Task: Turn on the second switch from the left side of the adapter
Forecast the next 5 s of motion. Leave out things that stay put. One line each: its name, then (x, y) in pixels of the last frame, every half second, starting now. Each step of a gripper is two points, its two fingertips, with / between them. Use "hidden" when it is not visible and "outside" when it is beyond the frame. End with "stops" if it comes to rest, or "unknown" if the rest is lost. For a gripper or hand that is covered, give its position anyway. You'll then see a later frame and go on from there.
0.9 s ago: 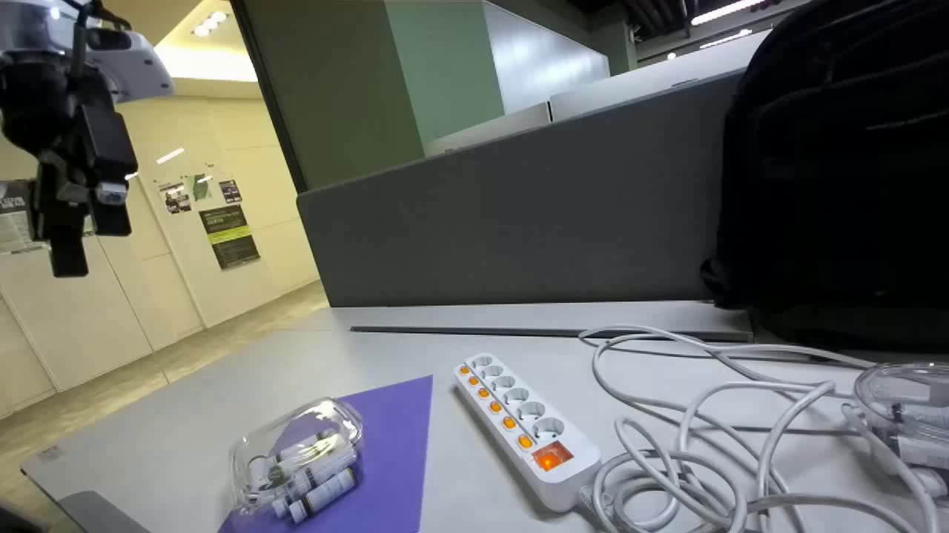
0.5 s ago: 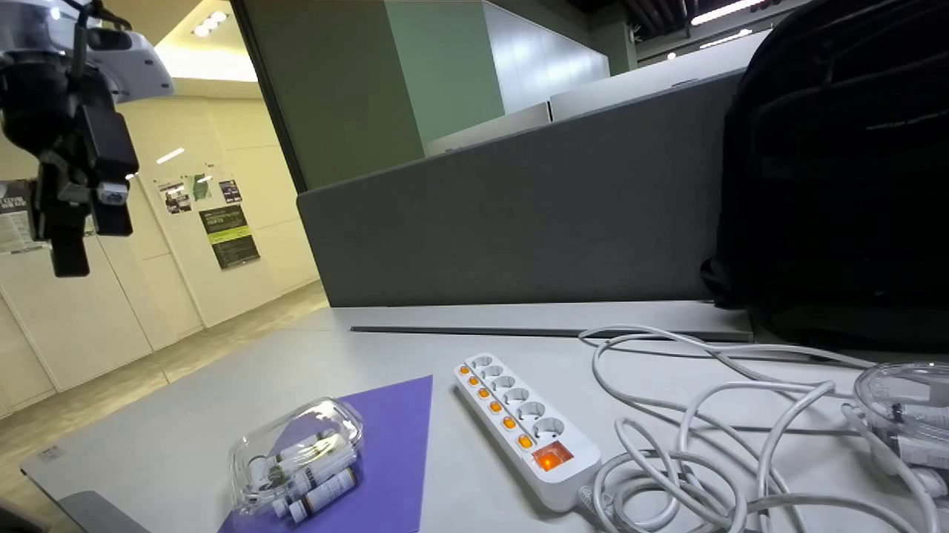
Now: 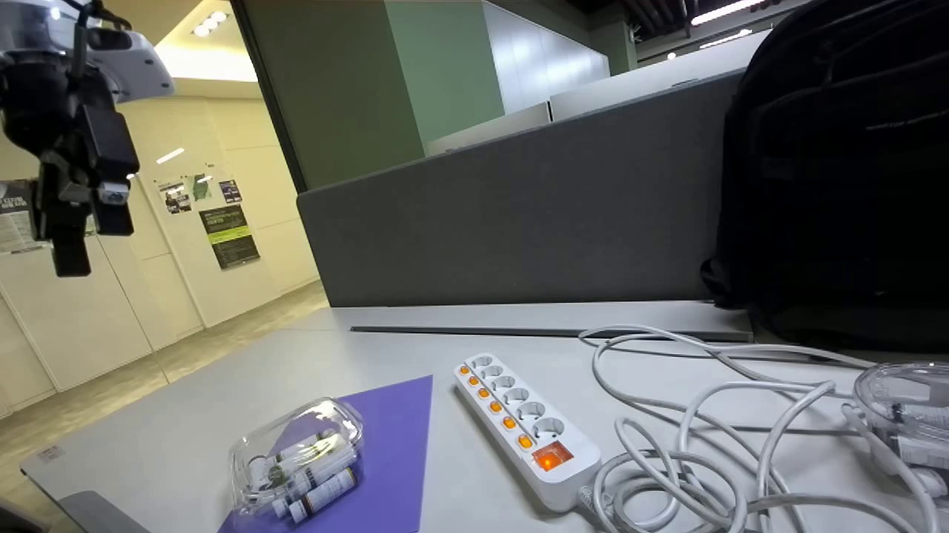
gripper: (119, 233)/(78, 271) (214, 202)/(188, 241) (333, 205)/(308, 226) (412, 219)/(377, 232) (413, 224)/(378, 235) (449, 255)/(417, 257) (472, 288)/(460, 287) (462, 333)/(462, 333) (464, 347)/(464, 346) (475, 345)/(474, 344) (474, 363)/(474, 363)

